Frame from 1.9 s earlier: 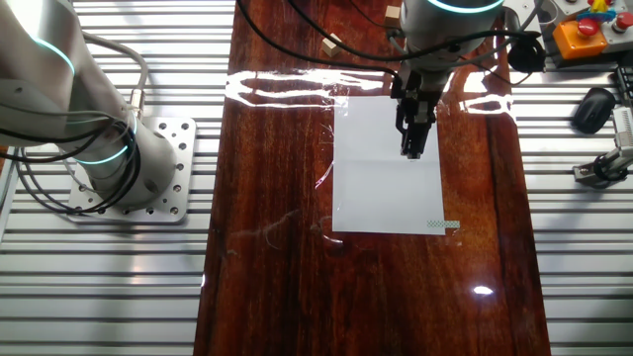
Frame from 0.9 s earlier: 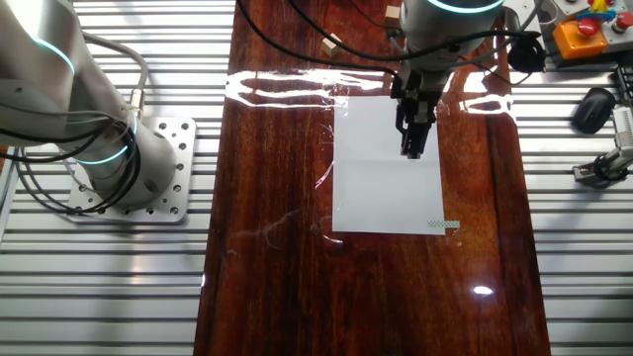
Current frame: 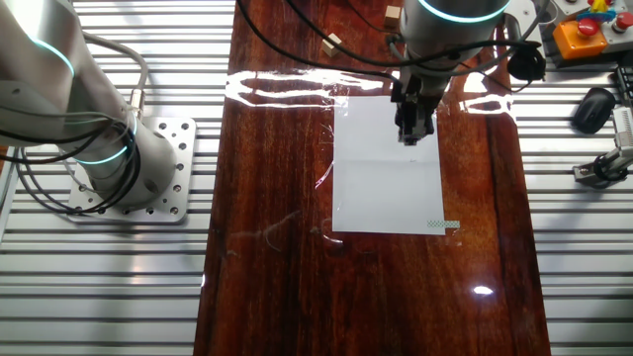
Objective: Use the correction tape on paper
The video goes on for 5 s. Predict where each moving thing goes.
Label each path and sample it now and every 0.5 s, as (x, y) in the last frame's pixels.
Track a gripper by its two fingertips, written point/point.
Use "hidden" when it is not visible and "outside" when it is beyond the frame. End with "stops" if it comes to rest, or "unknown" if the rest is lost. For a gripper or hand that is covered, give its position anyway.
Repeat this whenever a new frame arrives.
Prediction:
gripper: (403, 114)/(405, 143) (403, 127)/(403, 132) stops

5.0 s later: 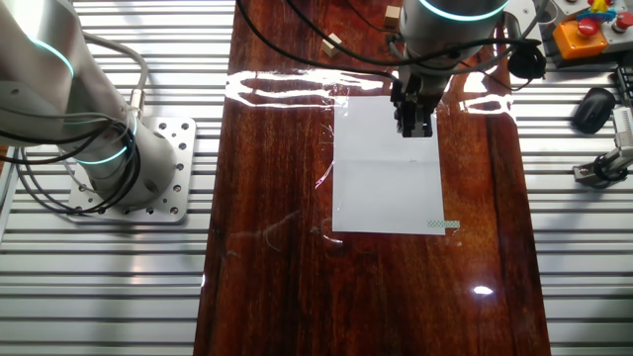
gripper: (403, 129)/(403, 129) (403, 129)/(403, 129) (402, 129)/(402, 129) (402, 130)/(402, 130) (427, 137)/(427, 137) (423, 139)/(423, 139) (426, 139)/(426, 139) (425, 139)/(425, 139) (424, 139)/(424, 139) (423, 139)/(423, 139) (415, 128)/(415, 128)

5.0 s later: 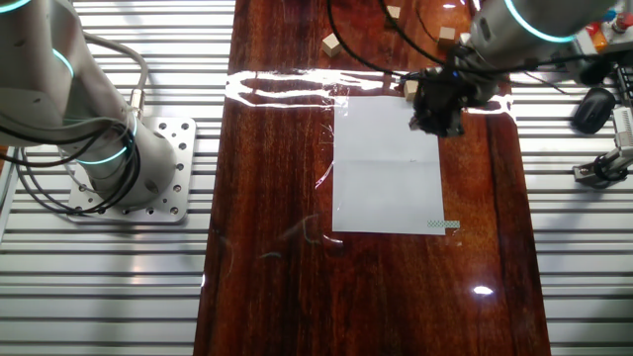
gripper: (415, 128)/(415, 128) (414, 117)/(414, 117) (413, 117)/(413, 117) (418, 104)/(419, 109) (415, 96)/(417, 105) (415, 95)/(418, 104) (421, 78)/(424, 91) (420, 73)/(425, 90) (422, 71)/(426, 89) (425, 64)/(429, 81) (425, 63)/(429, 80)

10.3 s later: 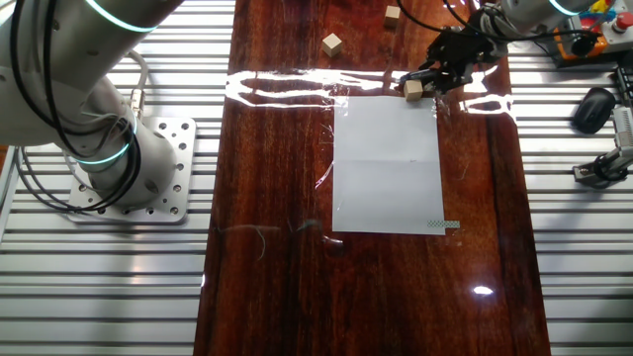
dark blue correction tape pen: (420, 76) (420, 76) (420, 76) (420, 76) (420, 76) (420, 75) (420, 74) (418, 76) (417, 82) (415, 87) (416, 94)

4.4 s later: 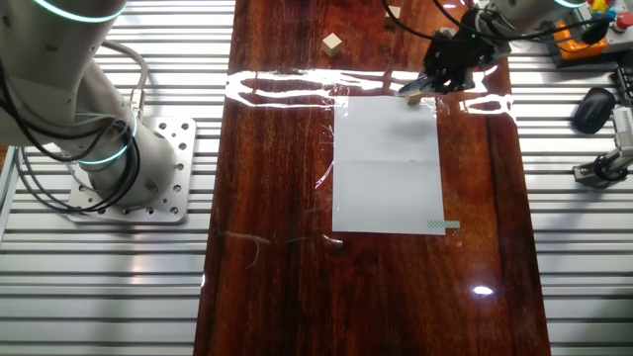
dark blue correction tape pen: (415, 86) (416, 93) (416, 100) (416, 100) (417, 106) (420, 111) (422, 116) (424, 119) (427, 131) (429, 136) (430, 140)
gripper: (421, 85)/(423, 91) (422, 84)/(424, 91) (422, 98)/(425, 104) (422, 99)/(425, 105) (423, 106)/(426, 112) (427, 113)/(431, 119) (426, 113)/(430, 119) (429, 116)/(433, 122) (431, 129)/(435, 135) (432, 129)/(436, 135) (436, 140)/(439, 145)

